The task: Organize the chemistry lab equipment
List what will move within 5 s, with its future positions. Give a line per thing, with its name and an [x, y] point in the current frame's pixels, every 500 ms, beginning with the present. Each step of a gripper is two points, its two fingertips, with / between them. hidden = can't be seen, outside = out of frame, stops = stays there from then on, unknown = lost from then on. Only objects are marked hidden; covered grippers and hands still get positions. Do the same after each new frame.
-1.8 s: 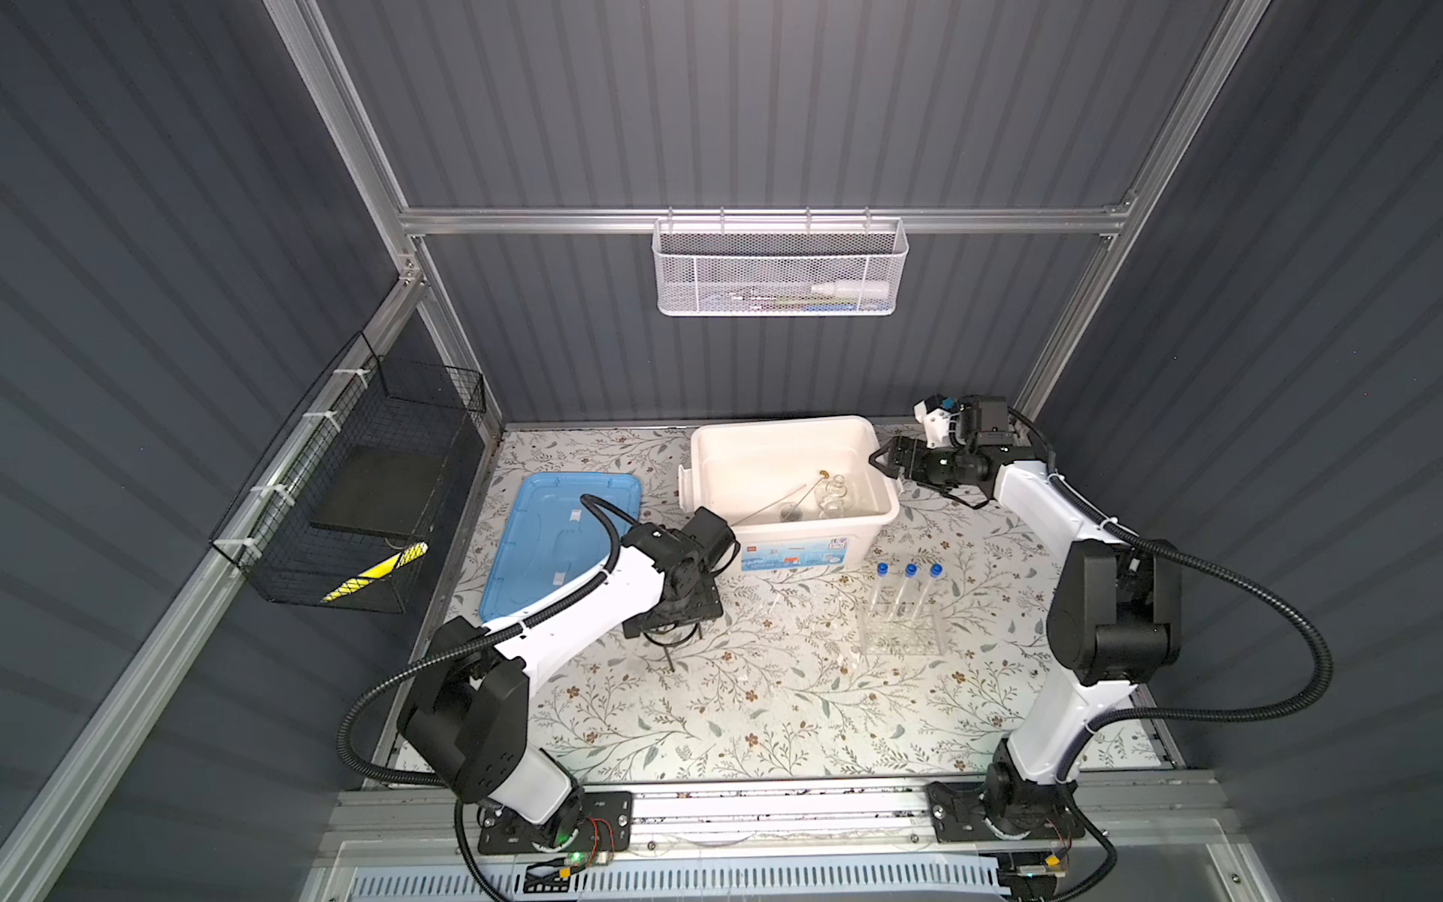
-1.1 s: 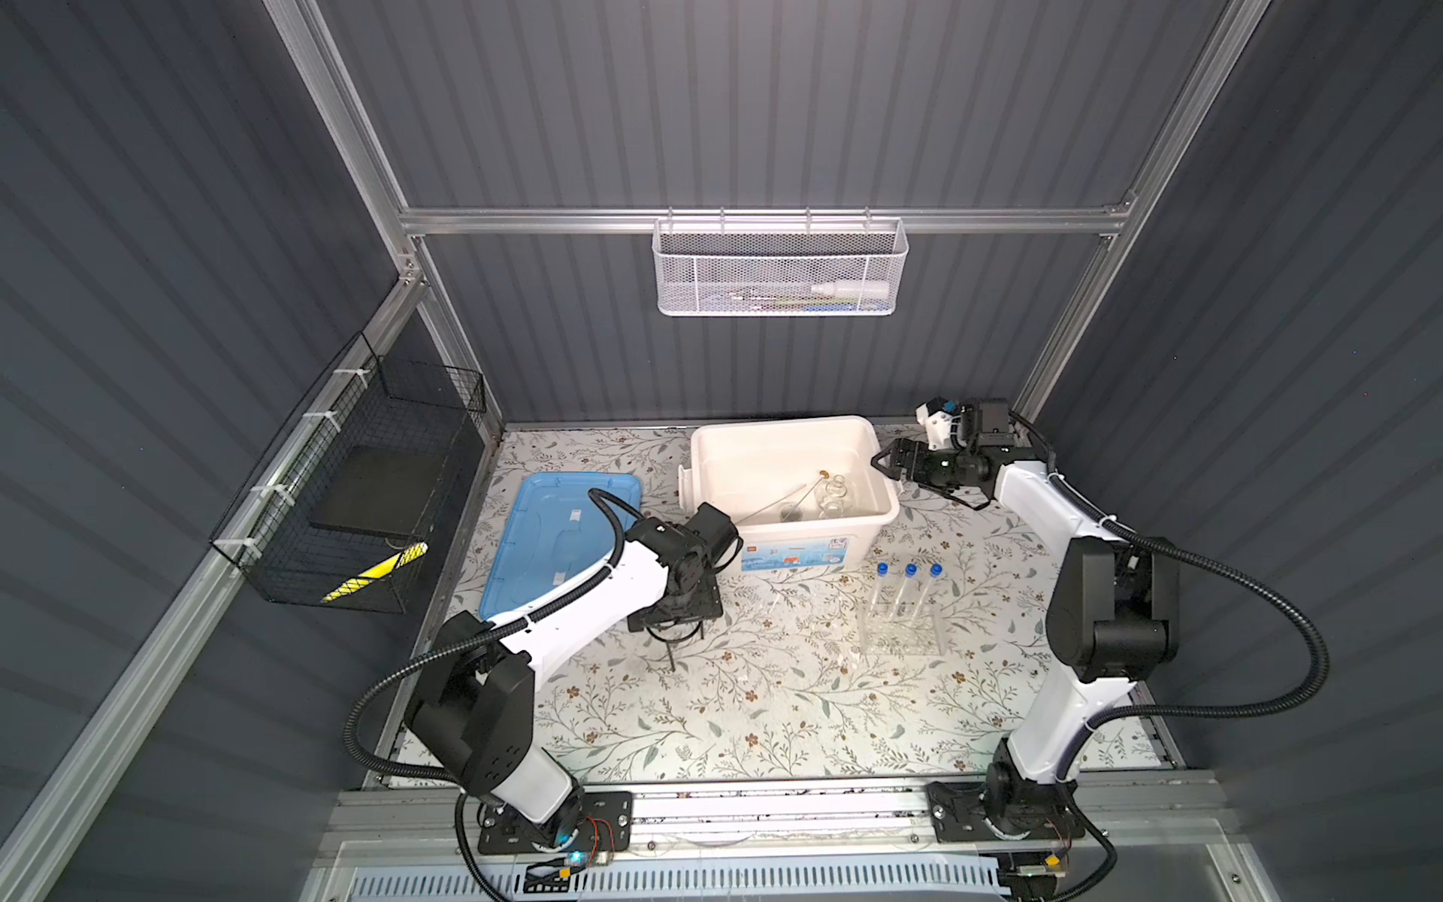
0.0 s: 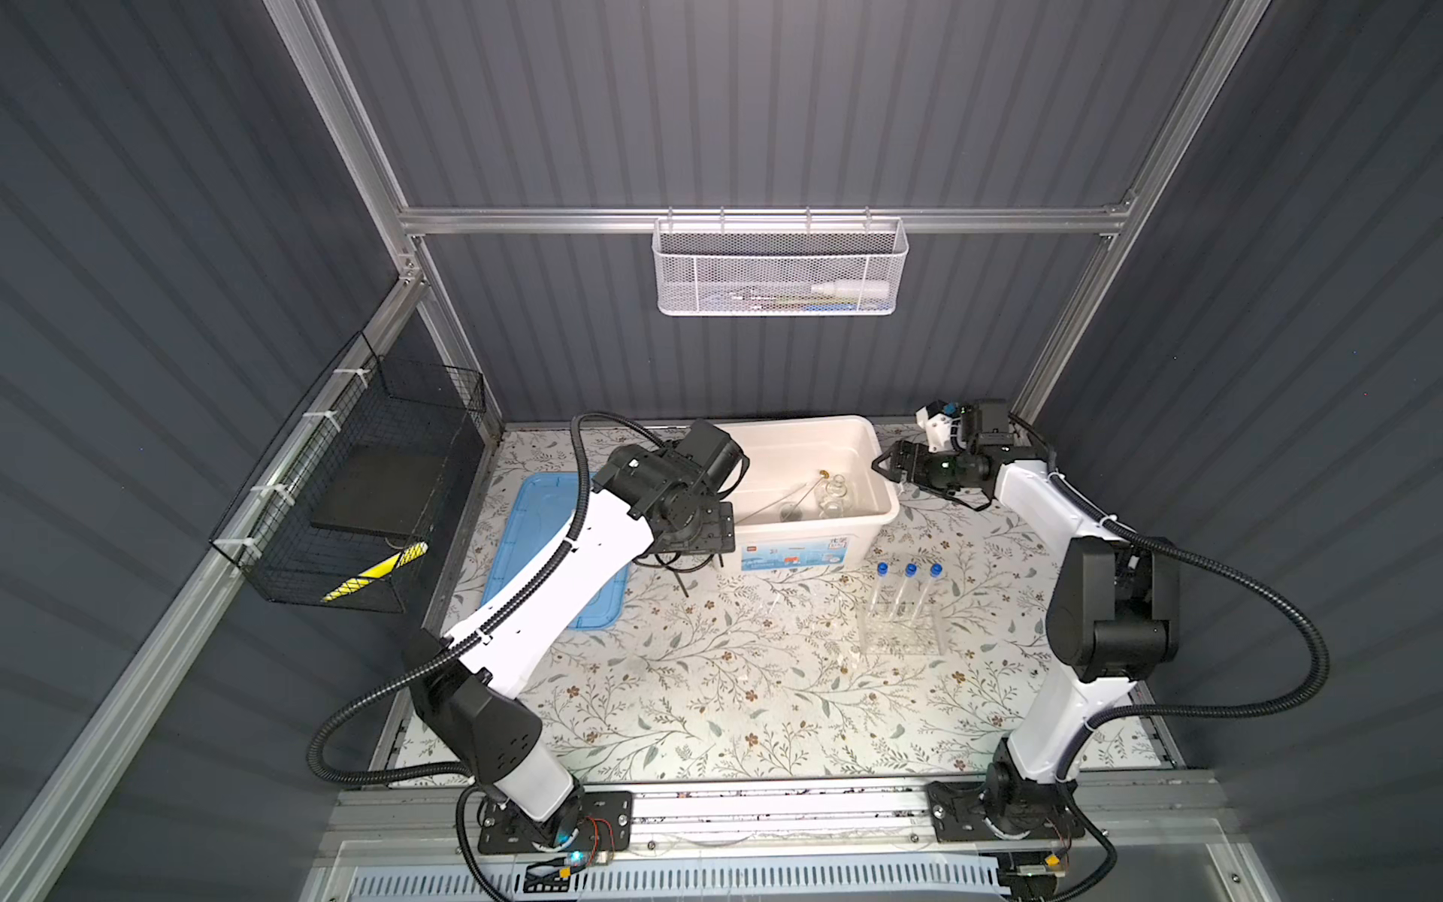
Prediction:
black ring tripod stand: [681, 561] [695, 501] [720, 486] [741, 482] [746, 495] stops
left gripper: [681, 546]/[690, 546] [699, 483]/[708, 483] [723, 470]/[732, 472] [742, 469]/[751, 471] [744, 482]/[753, 486] [744, 488]/[753, 493] [742, 496]/[751, 501] [740, 498]/[751, 502] [735, 493]/[756, 502] [738, 472]/[762, 481] [724, 465]/[749, 471]

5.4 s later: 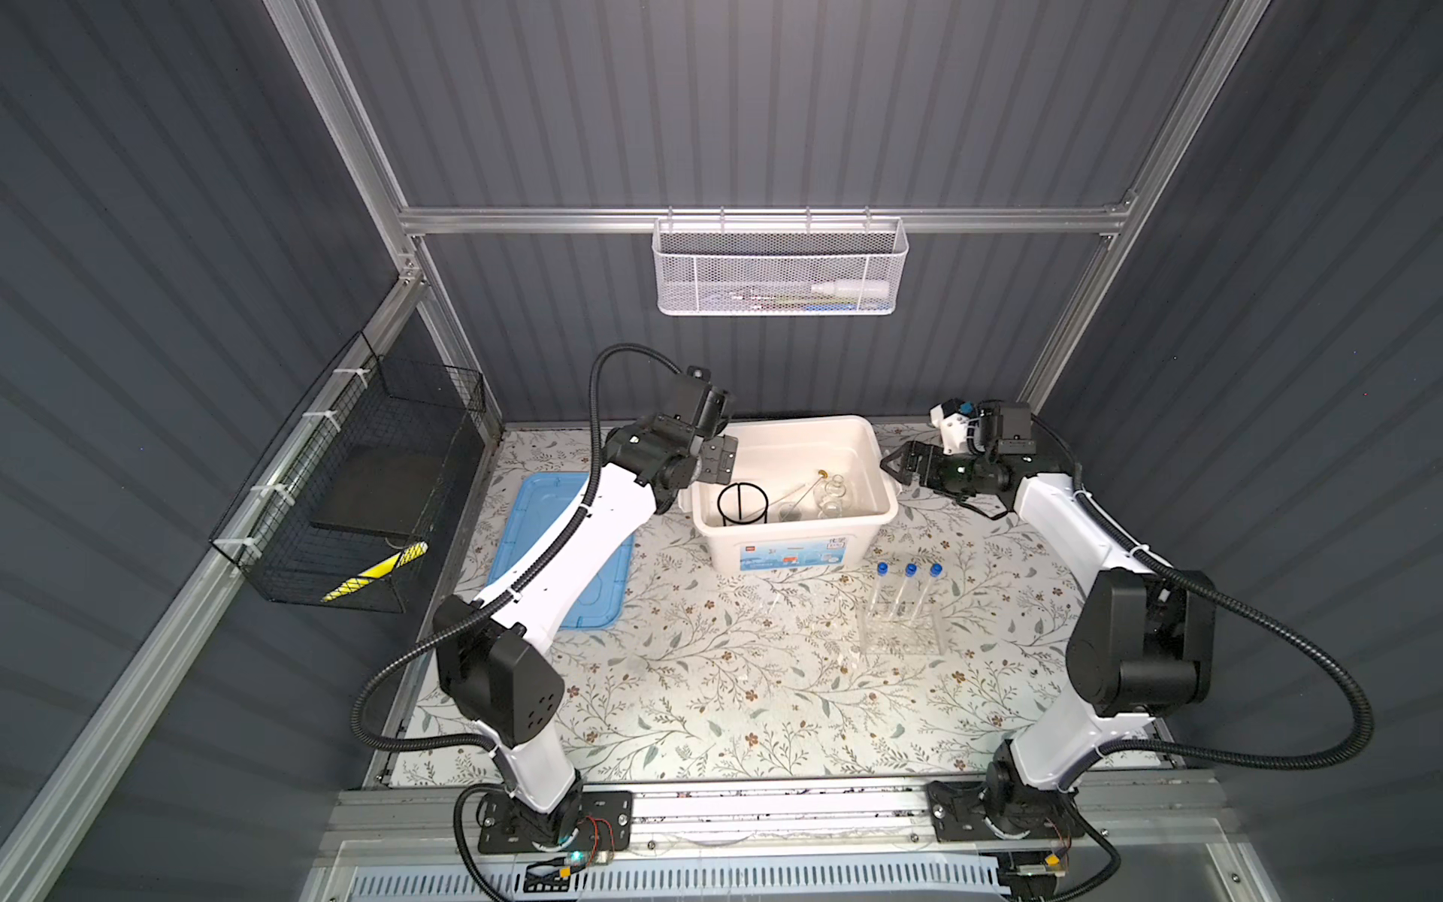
blue plastic lid: [561, 548] [561, 548] [563, 548] [570, 551] [580, 553] [591, 555] [593, 555] [593, 555] [593, 555] [604, 549] [610, 545]
left gripper: [699, 469]/[724, 471] [595, 523]/[622, 525] [600, 555]/[626, 548] [621, 566]/[646, 558] [629, 569]/[654, 559] [619, 558]/[644, 547] [565, 577]/[586, 564] [535, 591]/[553, 578] [536, 591]/[552, 580] [546, 592]/[559, 580] [552, 594]/[565, 581]

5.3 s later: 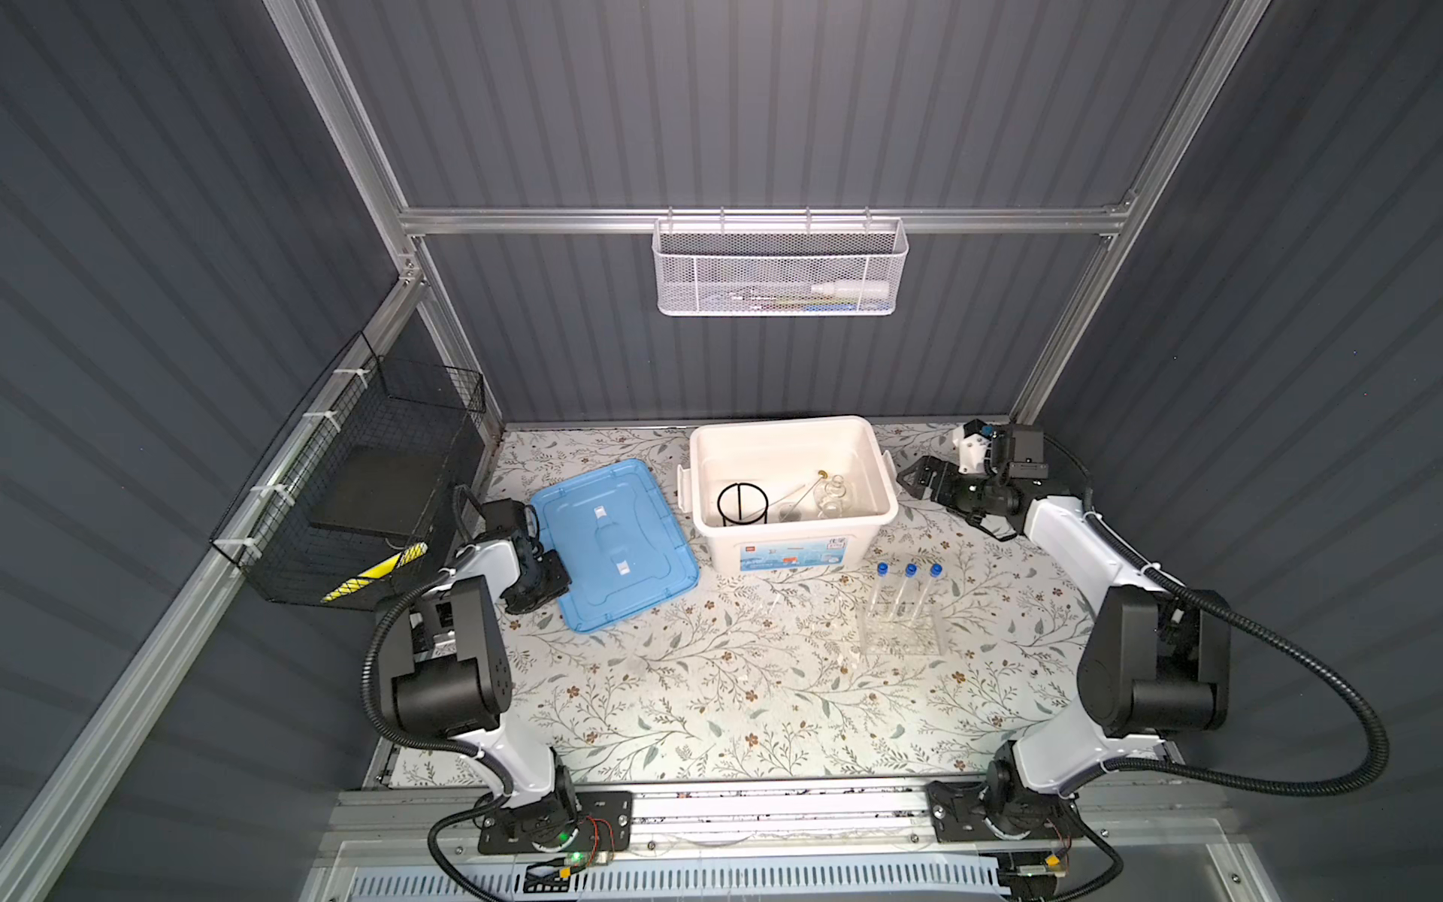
blue plastic lid: [613, 543] [613, 543] [625, 543] [626, 542] [620, 545] [612, 545] [605, 537] [599, 519] [598, 504] [602, 487] [606, 469]
left gripper: [555, 595]/[568, 582] [555, 595]/[570, 582] [568, 590]/[580, 578] [570, 583]/[580, 573] [566, 583]/[574, 575] [561, 585]/[568, 579] [555, 583]/[562, 576] [547, 576]/[554, 570] [544, 569]/[550, 562] [543, 559]/[550, 553] [543, 550]/[550, 543]
right gripper: [897, 474]/[906, 485] [895, 476]/[904, 487] [895, 476]/[904, 487] [897, 473]/[906, 484] [890, 469]/[899, 481] [865, 473]/[875, 488] [831, 483]/[843, 499] [804, 488]/[818, 503] [767, 491]/[783, 505] [751, 488]/[767, 502] [738, 483]/[753, 498]

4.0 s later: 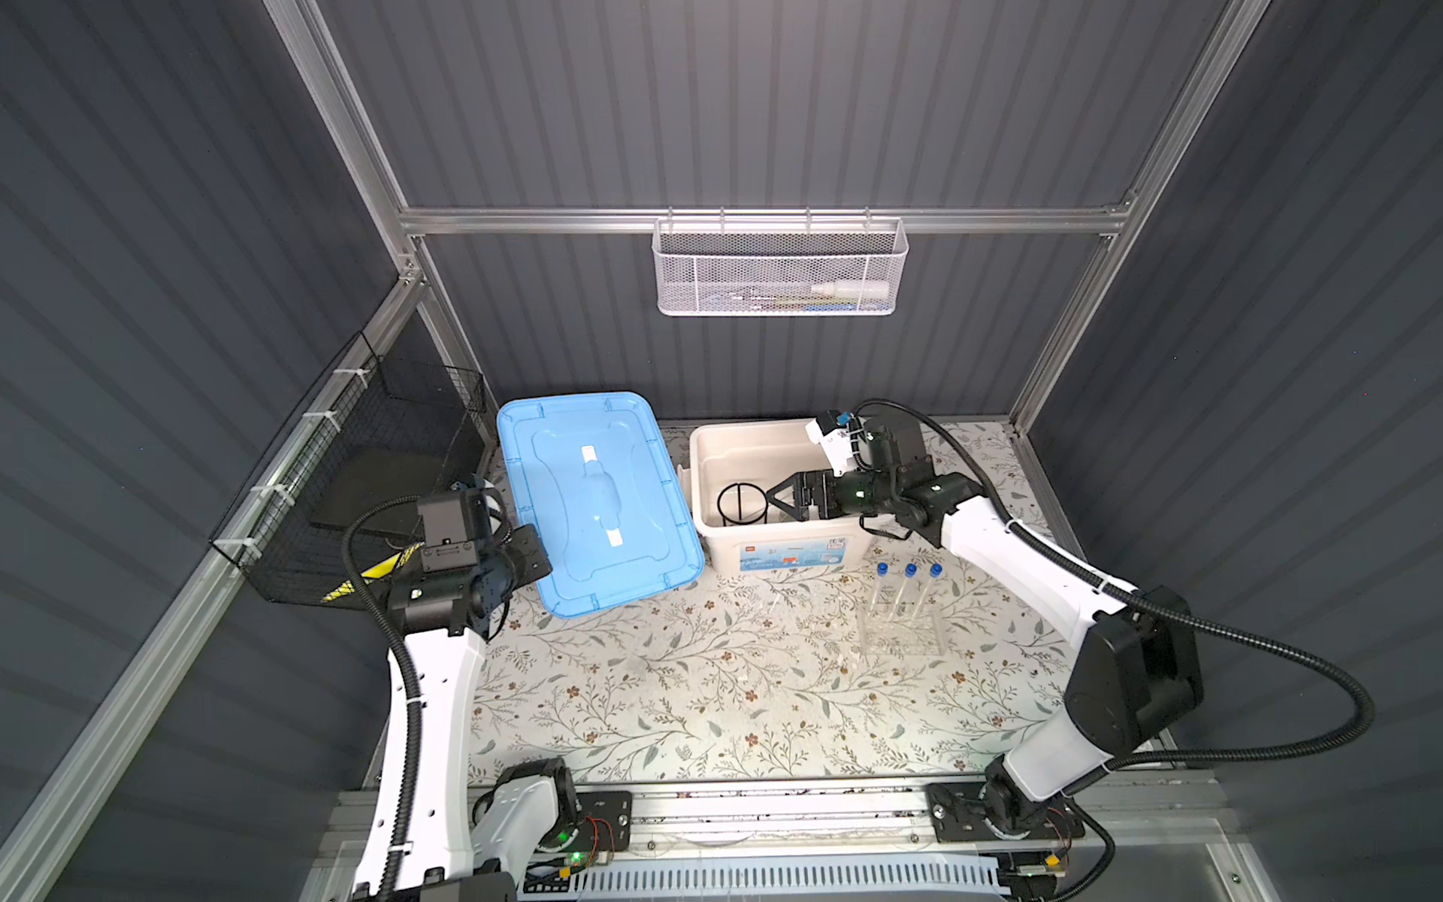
blue plastic lid: [598, 503] [602, 486] [606, 468] [622, 459] [656, 462] [685, 462] [698, 458] [712, 454] [742, 428] [781, 396] [818, 377]
left gripper: [543, 568]/[550, 561] [543, 559]/[550, 552] [543, 549]/[550, 542] [554, 540]/[561, 533] [582, 530]/[589, 523] [606, 521]/[613, 514] [622, 516]/[629, 507] [638, 513]/[647, 501] [649, 504]/[657, 485] [656, 494]/[664, 468] [662, 488]/[671, 461]
right gripper: [764, 492]/[780, 505] [750, 487]/[766, 502] [737, 483]/[752, 498] [727, 481]/[742, 496] [724, 482]/[738, 495] [724, 481]/[735, 491] [739, 477]/[747, 485] [755, 473]/[763, 480] [786, 451]/[791, 458] [823, 426]/[828, 433] [857, 414]/[863, 421]

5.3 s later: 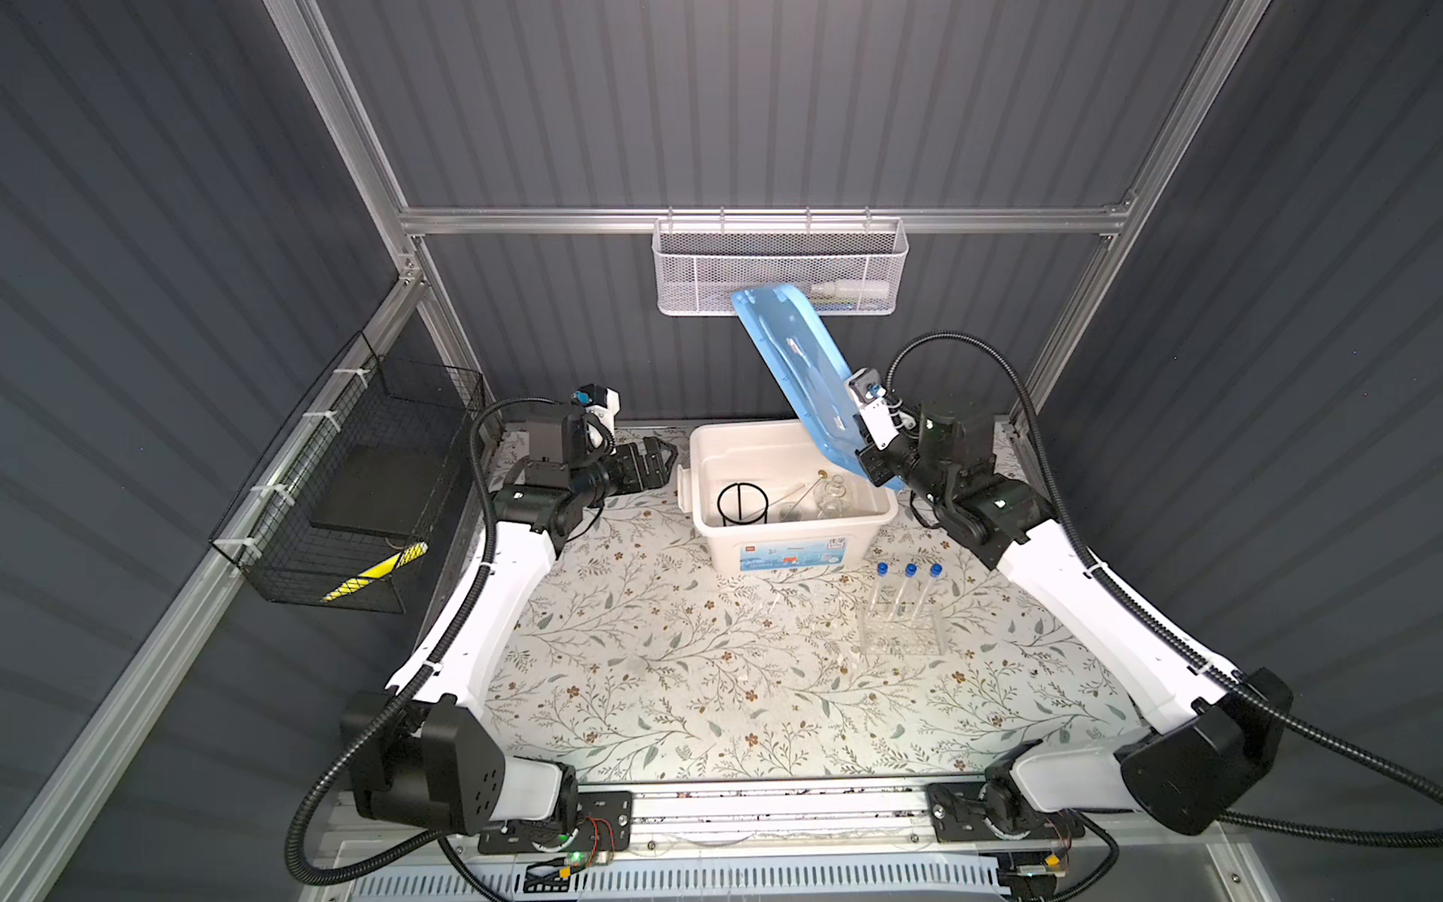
blue plastic lid: [814, 383] [782, 392] [782, 423] [776, 435] [778, 451] [798, 456] stops
left gripper: [667, 476]/[676, 449] [673, 469]/[684, 444] [654, 440]/[667, 414] [670, 433]/[688, 413] [688, 451]/[706, 435] [690, 462]/[703, 453] [694, 470]/[705, 461] [693, 474]/[702, 467] [695, 478]/[704, 470] stops
right gripper: [855, 419]/[859, 426] [823, 425]/[821, 434] [826, 442]/[826, 451] [818, 451]/[818, 460] [814, 462]/[814, 471] [816, 469]/[816, 480] [822, 479]/[818, 495] [831, 471]/[824, 497] [860, 467]/[862, 489] [878, 465]/[888, 483] [866, 467]/[877, 483]

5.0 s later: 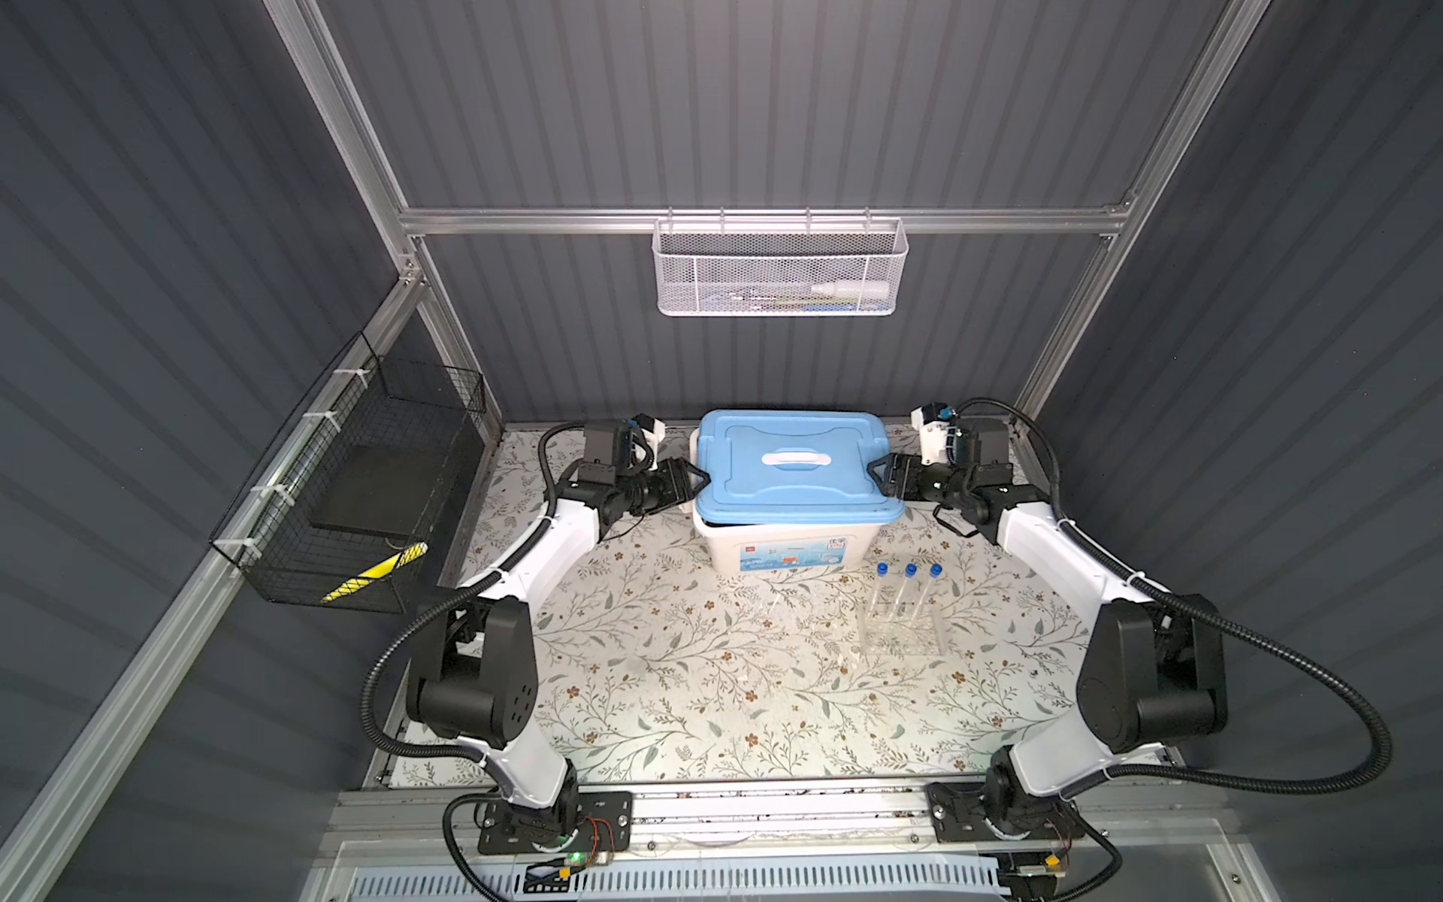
left gripper: [701, 485]/[710, 476] [706, 485]/[717, 476] [708, 489]/[719, 480] [719, 496]/[728, 487] [719, 505]/[730, 496] [720, 513]/[730, 502] [721, 519]/[730, 507] [721, 519]/[730, 507] [720, 511]/[730, 500] [708, 504]/[720, 489] [685, 503]/[697, 485]

